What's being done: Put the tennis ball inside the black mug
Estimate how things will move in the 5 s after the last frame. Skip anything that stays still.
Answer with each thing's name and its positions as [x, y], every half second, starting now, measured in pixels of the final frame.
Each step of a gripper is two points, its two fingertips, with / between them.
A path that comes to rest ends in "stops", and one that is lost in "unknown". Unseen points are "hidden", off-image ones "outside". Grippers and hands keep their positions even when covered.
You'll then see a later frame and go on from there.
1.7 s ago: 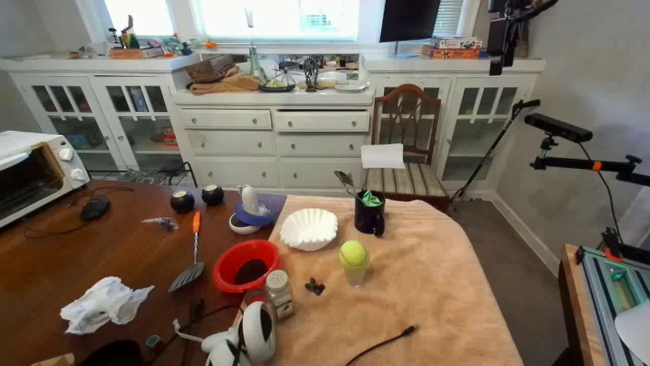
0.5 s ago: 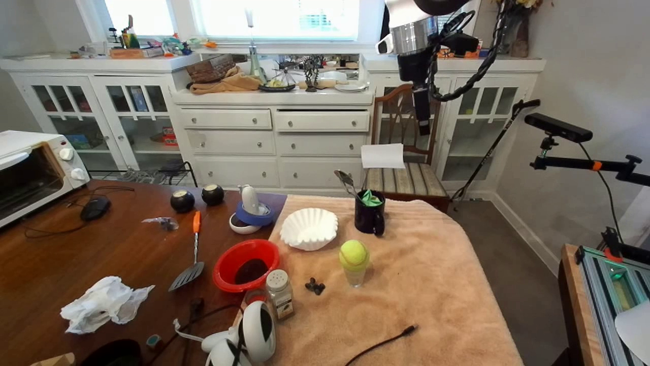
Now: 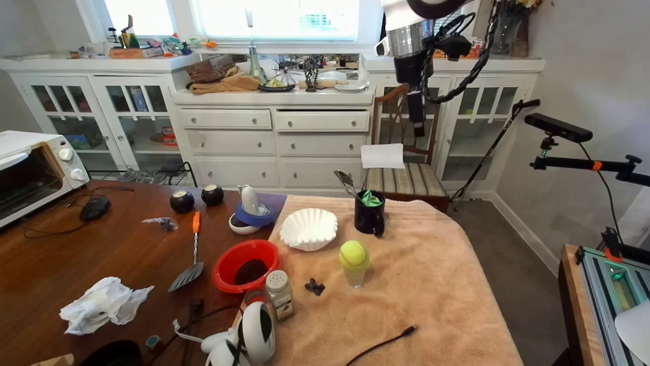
gripper: [422, 121]/[421, 136] [389, 170]/[396, 187] [388, 171]/[396, 189] [380, 224]/[382, 254] [391, 250]/[388, 291] [395, 215]/[395, 253] [376, 203]/[383, 233] [371, 213]/[381, 244] [366, 228]/[377, 258] [355, 236]/[366, 265] [352, 250]/[360, 271]

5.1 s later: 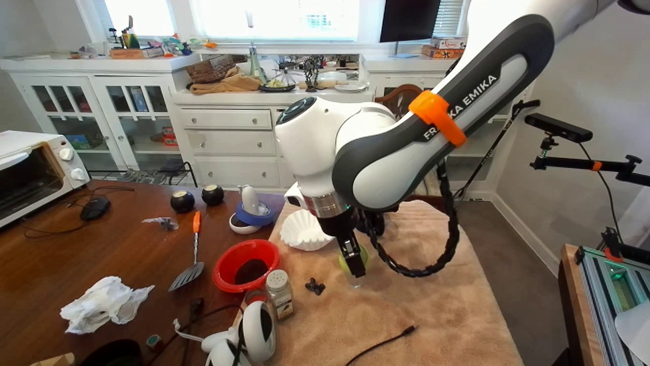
yellow-green tennis ball: [353, 256] [355, 251] [370, 219] [383, 199] [387, 181] [393, 174] [394, 174] [382, 180] [372, 186] [372, 190] [371, 194]
gripper: [352, 251]/[360, 272] [355, 243]/[361, 266] [370, 208]/[367, 233] [386, 192]/[377, 215] [388, 177]/[380, 194] [396, 174]/[390, 186] [399, 173]/[392, 184] [385, 181]/[377, 193] [375, 185]/[367, 196] [371, 193]/[364, 206] [375, 193]/[367, 205]

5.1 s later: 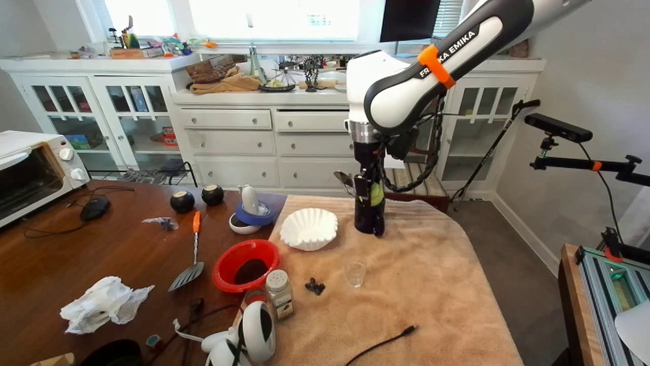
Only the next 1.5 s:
gripper: [376, 192]/[368, 205] [379, 188]/[369, 202] [385, 184]/[373, 201] [408, 186]/[398, 209]

